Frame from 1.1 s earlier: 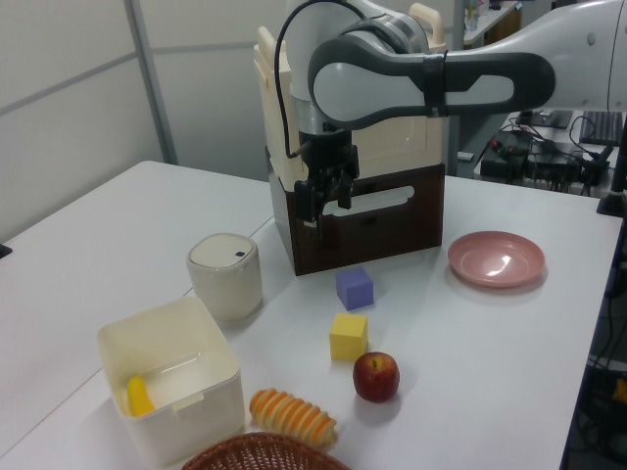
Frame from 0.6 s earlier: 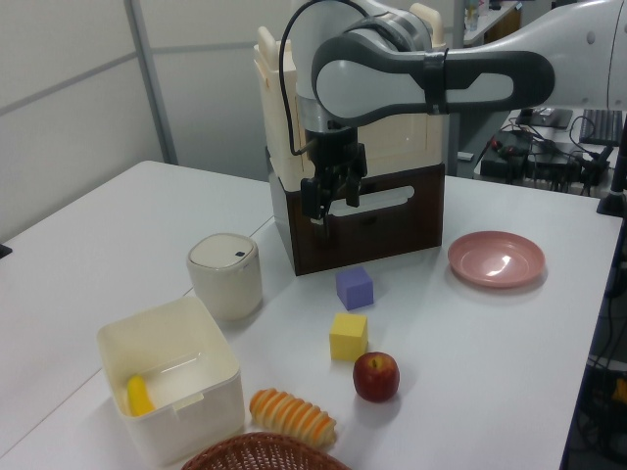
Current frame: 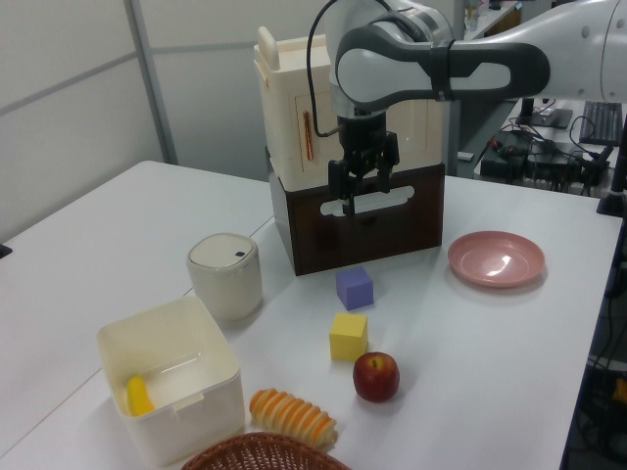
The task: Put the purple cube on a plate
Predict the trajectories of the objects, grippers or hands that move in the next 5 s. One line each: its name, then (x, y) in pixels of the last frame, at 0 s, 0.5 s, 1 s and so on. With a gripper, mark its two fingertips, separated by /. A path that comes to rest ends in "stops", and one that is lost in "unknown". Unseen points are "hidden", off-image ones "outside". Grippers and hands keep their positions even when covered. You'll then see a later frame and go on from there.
purple cube: (355, 288) (355, 288) (355, 288) (355, 288) (355, 288) (359, 282) (369, 266) (392, 239) (445, 229) (468, 236) (478, 249)
gripper: (383, 192)/(351, 214) (396, 194)/(354, 205) (396, 236)/(354, 243) (381, 271)/(340, 279) (376, 280)/(337, 289) (370, 289)/(347, 297) (378, 267)/(357, 275) (401, 242)/(381, 253) (459, 230)/(442, 242) (494, 237)/(478, 248) (494, 236)/(469, 254)

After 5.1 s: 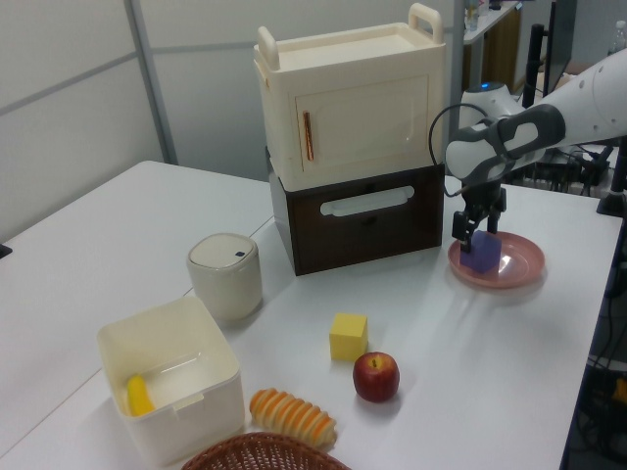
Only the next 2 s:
gripper: (493, 232)/(468, 250) (468, 211)/(443, 229) (412, 210)/(382, 229) (369, 204)/(342, 230) (375, 191)/(347, 218)

